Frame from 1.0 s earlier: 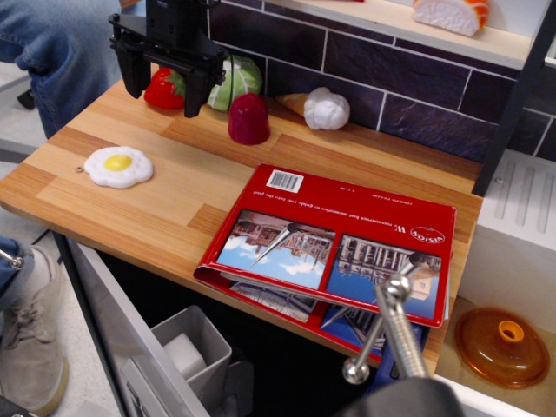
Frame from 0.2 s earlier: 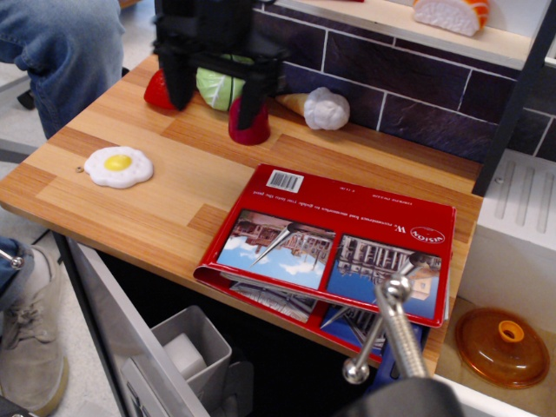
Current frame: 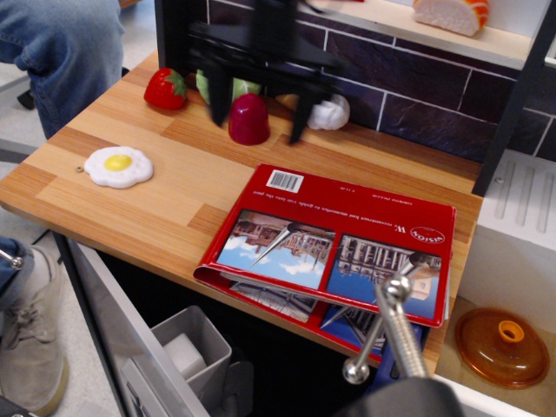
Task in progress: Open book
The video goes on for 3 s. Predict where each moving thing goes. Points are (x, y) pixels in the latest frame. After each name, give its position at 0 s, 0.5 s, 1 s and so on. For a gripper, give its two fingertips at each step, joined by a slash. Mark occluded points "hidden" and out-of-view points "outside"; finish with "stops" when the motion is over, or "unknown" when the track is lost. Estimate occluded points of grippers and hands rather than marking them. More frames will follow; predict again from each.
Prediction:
red spiral-bound book: (330, 254) (330, 254) (330, 254) (327, 253) (321, 252) (299, 241) (230, 229)
black robot gripper: (218, 124)/(294, 142) (341, 211)/(413, 236) (411, 257)/(472, 284) (395, 257)/(457, 293) (361, 255)/(425, 304) (216, 112)/(294, 162) (17, 18)/(85, 57)

